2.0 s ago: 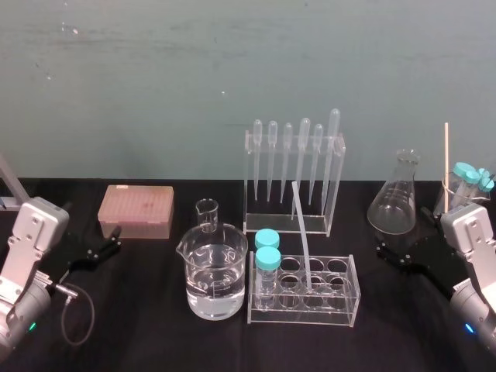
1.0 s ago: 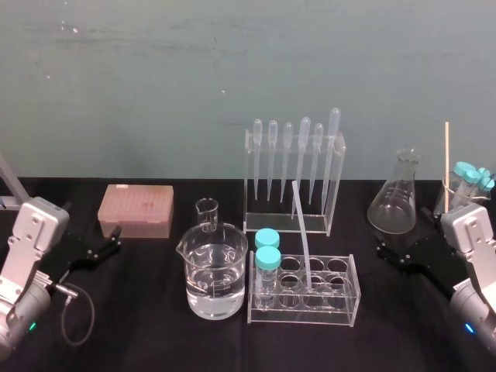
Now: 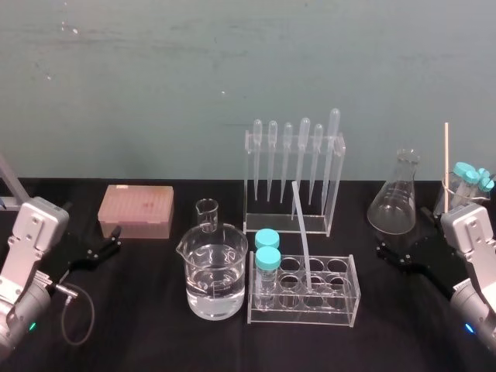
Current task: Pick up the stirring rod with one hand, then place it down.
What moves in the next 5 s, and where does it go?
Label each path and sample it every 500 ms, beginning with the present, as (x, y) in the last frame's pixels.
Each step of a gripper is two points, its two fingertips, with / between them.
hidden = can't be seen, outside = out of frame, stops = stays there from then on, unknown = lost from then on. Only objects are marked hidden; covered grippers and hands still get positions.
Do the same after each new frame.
translucent white stirring rod: (303, 236) (303, 236) (303, 236) (303, 236) (303, 236) (303, 236) (303, 236) (303, 236) (308, 231) (327, 191) (348, 142)
robot's right gripper: (376, 232)/(419, 211) (377, 233)/(419, 211) (348, 229)/(385, 208) (312, 228)/(345, 204) (281, 221)/(311, 197) (273, 216)/(304, 192) (279, 211)/(299, 196) (288, 207)/(294, 202) (294, 197)/(297, 195) (321, 167)/(324, 165) (352, 98)/(355, 96)

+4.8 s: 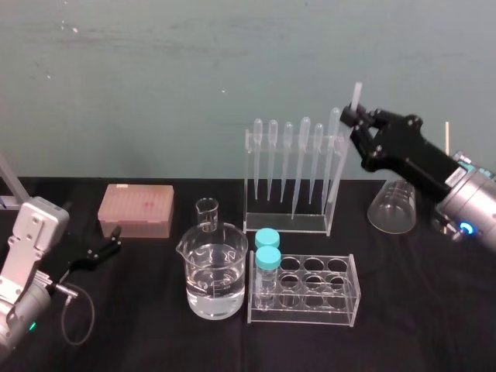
translucent white stirring rod: (344, 143) (353, 141) (356, 141) (355, 145) (353, 148) (351, 151) (349, 154) (344, 159) (339, 165) (333, 175) (325, 193)
robot's right gripper: (343, 110)/(347, 108) (355, 102)/(359, 100) (356, 108)/(360, 106) (355, 109)/(358, 107) (354, 113)/(357, 111) (350, 116)/(354, 114) (348, 117)/(352, 115) (347, 117)/(351, 115) (348, 120)/(351, 118) (323, 153)/(326, 150) (314, 168)/(317, 166)

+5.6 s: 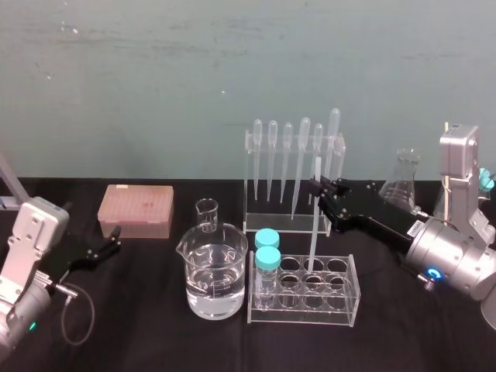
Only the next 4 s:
translucent white stirring rod: (315, 215) (315, 226) (311, 235) (312, 238) (307, 241) (302, 244) stops
robot's right gripper: (309, 182)/(312, 180) (309, 193)/(311, 191) (303, 205)/(305, 202) (303, 208)/(306, 206) (297, 209)/(308, 201) (289, 215)/(314, 195) (308, 219)/(340, 196) (403, 216)/(447, 205) (403, 218)/(447, 208)

